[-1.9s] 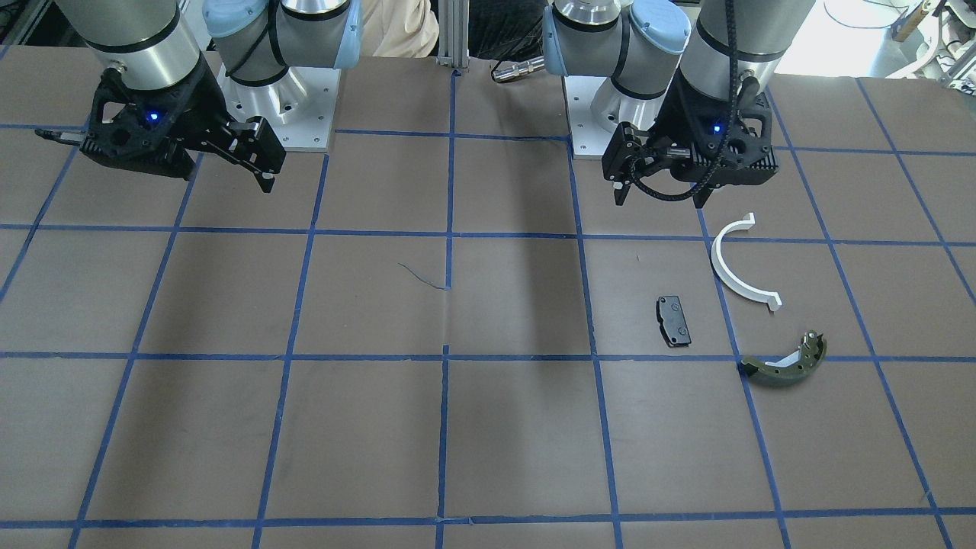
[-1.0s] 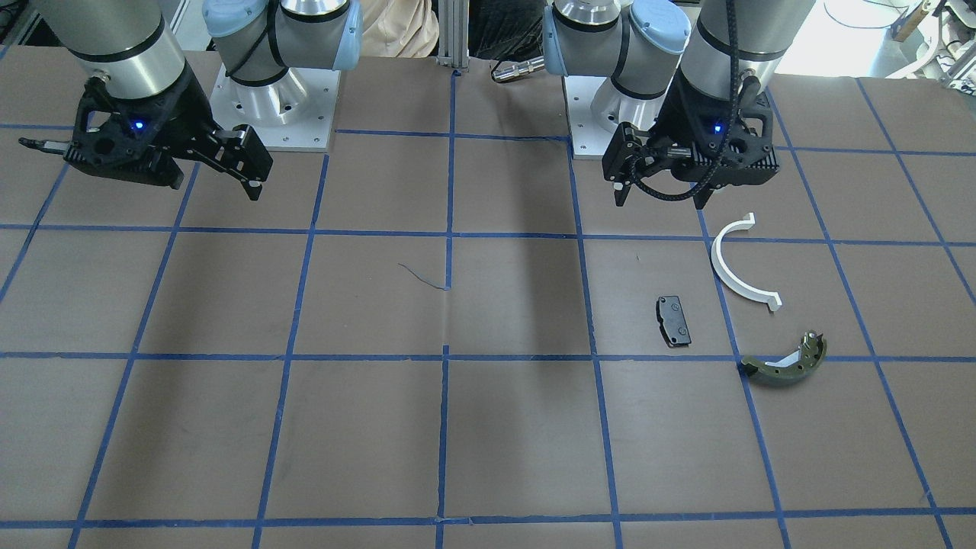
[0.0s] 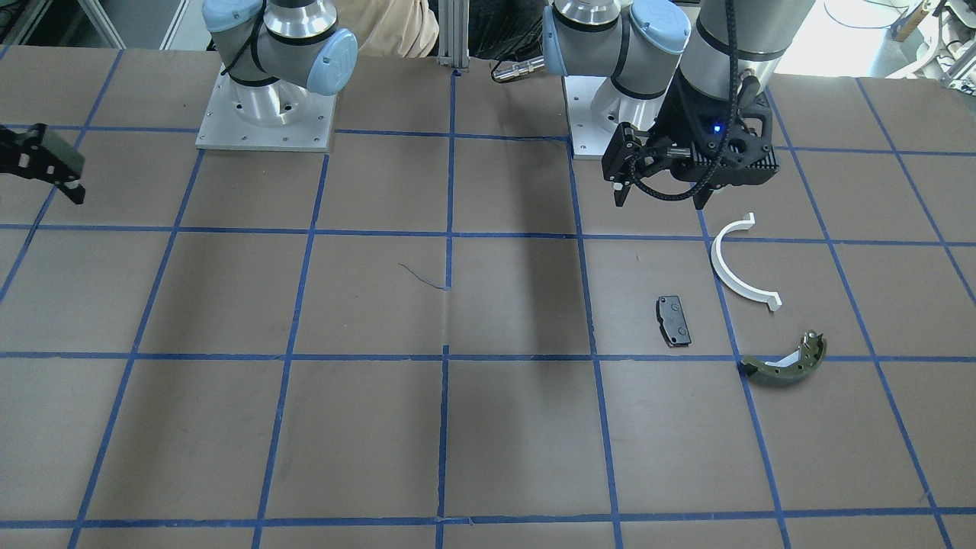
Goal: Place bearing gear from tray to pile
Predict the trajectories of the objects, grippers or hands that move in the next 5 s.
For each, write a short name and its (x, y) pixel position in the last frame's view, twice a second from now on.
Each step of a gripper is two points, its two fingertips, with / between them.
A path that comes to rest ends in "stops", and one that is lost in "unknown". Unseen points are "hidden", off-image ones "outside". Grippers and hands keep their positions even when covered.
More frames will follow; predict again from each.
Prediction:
robot's right gripper: (81, 199)/(2, 205) outside outside outside outside outside outside outside outside outside outside

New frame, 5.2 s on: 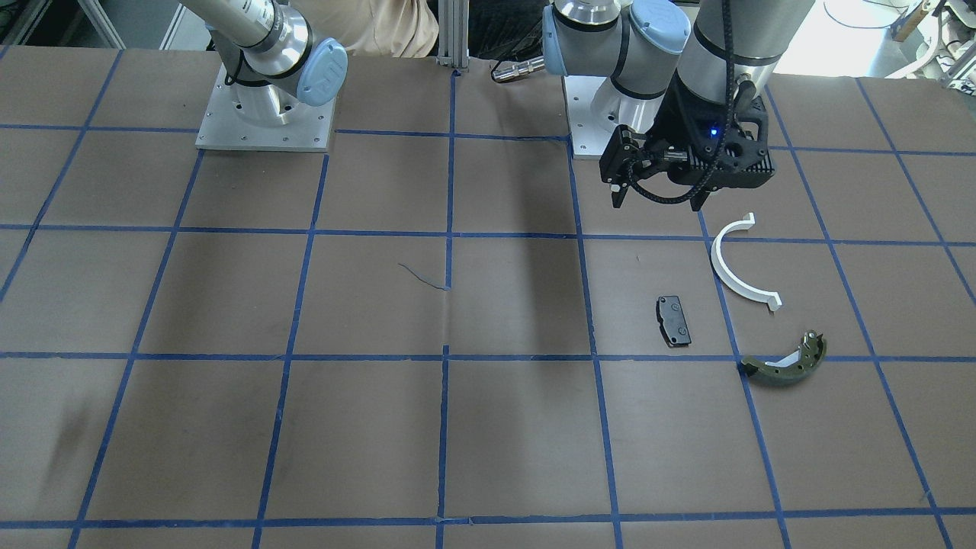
robot's left gripper: (689, 207)/(618, 205) (699, 212)/(629, 211) (698, 210)/(627, 209) (697, 210)/(627, 208) (697, 210)/(627, 208) (694, 211)/(624, 209) (689, 219)/(620, 218) (651, 229)/(585, 231) (567, 283)/(506, 283) (522, 311)/(467, 310) (497, 315)/(446, 313)
robot's right gripper: outside (95, 378)/(76, 384) (261, 374)/(243, 376) (383, 351)/(367, 352) (443, 320)/(429, 321) (468, 310)/(455, 311) (483, 312)/(458, 314) (458, 322)/(402, 326) (304, 338)/(242, 339) (132, 320)/(66, 325) (5, 286)/outside

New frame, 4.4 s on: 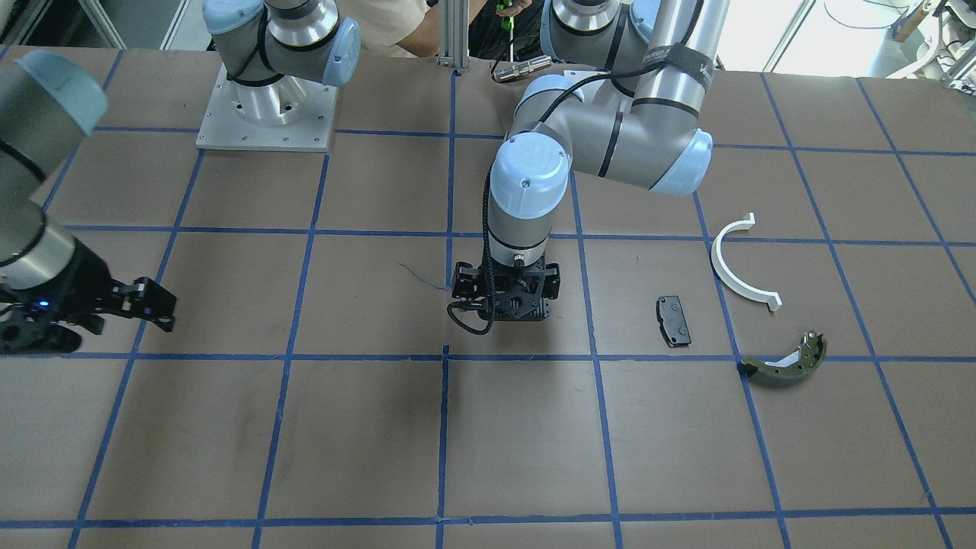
robot's left gripper: (531, 306)/(475, 306) (501, 317)/(449, 316) (495, 309)/(446, 307) (484, 312)/(456, 310) (480, 313)/(464, 313) (525, 315)/(508, 313) (617, 296)/(600, 294) (707, 286)/(690, 284) (721, 285)/(706, 282) (714, 287)/(698, 284) (713, 288)/(687, 284)
robot's right gripper: (176, 327)/(110, 329) (33, 296)/outside outside outside outside outside outside outside outside outside outside

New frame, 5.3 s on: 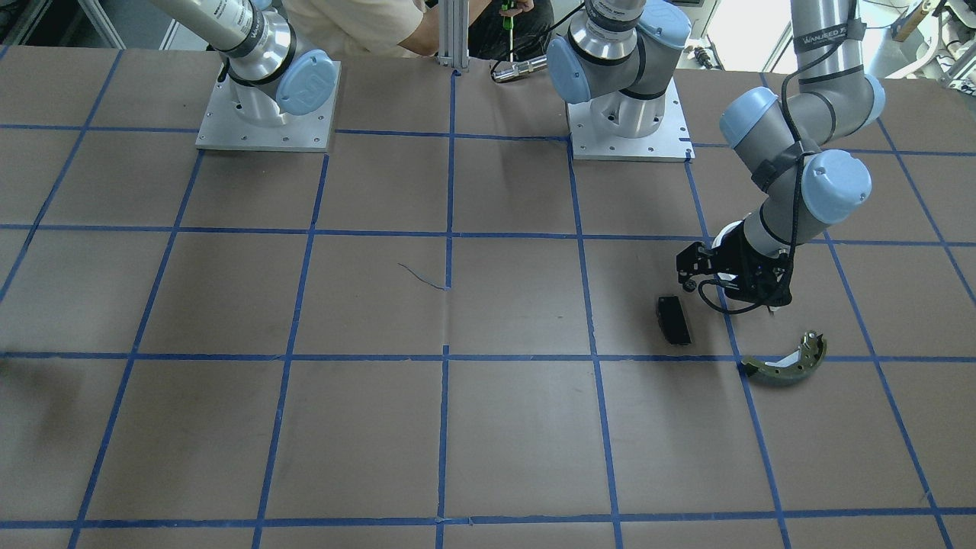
robot's left gripper: (727, 288)/(681, 280) (738, 290)/(686, 281) (728, 268)/(668, 263) (695, 223)/(625, 215) (682, 188)/(610, 182) (684, 188)/(611, 182) (683, 188)/(610, 182) (683, 186)/(611, 180) (664, 207)/(593, 200) (597, 273)/(533, 268) (542, 298)/(487, 297)
robot's right gripper: outside outside (118, 335)/(101, 336) (265, 320)/(249, 319) (390, 315)/(375, 313) (460, 302)/(447, 301) (487, 303)/(473, 302) (498, 309)/(457, 308) (419, 316)/(362, 313) (303, 289)/(239, 286) (253, 228)/(181, 224)

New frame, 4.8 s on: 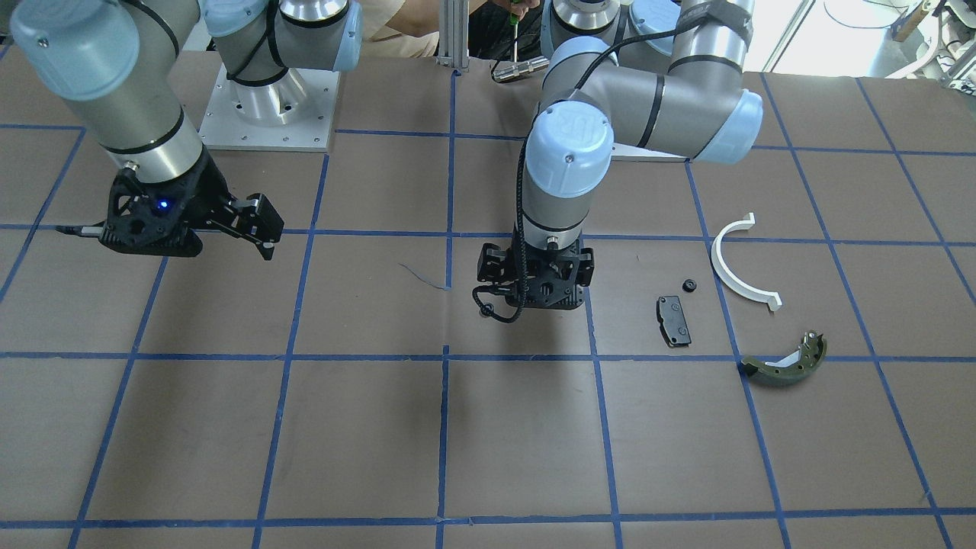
robot's left gripper: (559, 293)/(500, 290) (529, 301)/(477, 300) (515, 301)/(464, 300) (510, 306)/(463, 305) (506, 308)/(466, 307) (491, 310)/(479, 310) (505, 323)/(491, 322) (578, 342)/(563, 342) (666, 335)/(651, 335) (714, 324)/(700, 323) (712, 310)/(699, 310)
robot's right gripper: (268, 255)/(200, 251) (248, 210)/(174, 205) (253, 207)/(179, 202) stops

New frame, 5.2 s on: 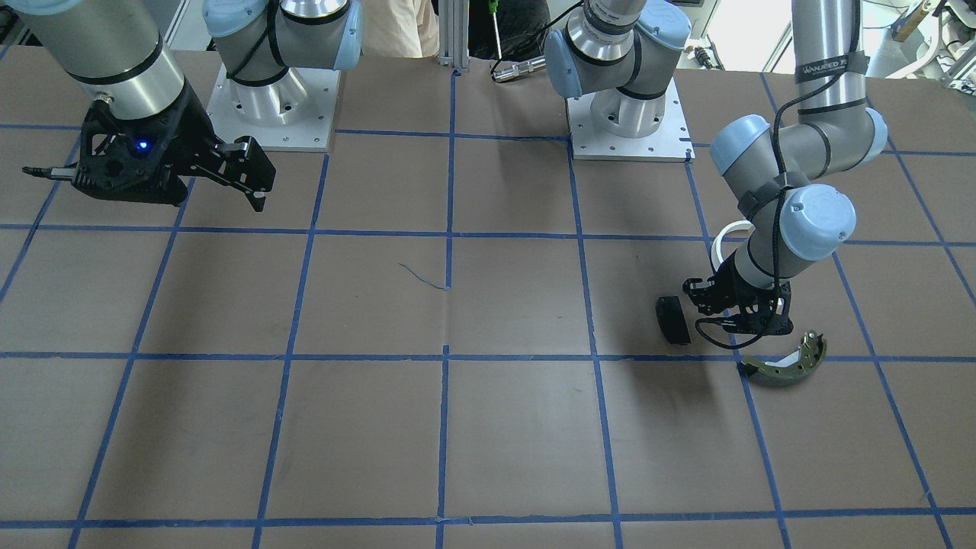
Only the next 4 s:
robot's left gripper: (713, 309)/(700, 309) (711, 309)/(699, 308) (709, 309)/(697, 308) (722, 309)/(684, 307) (742, 291)/(689, 286) (770, 229)/(708, 226) (781, 194)/(715, 192) (720, 193)/(650, 193) (687, 192)/(616, 188)

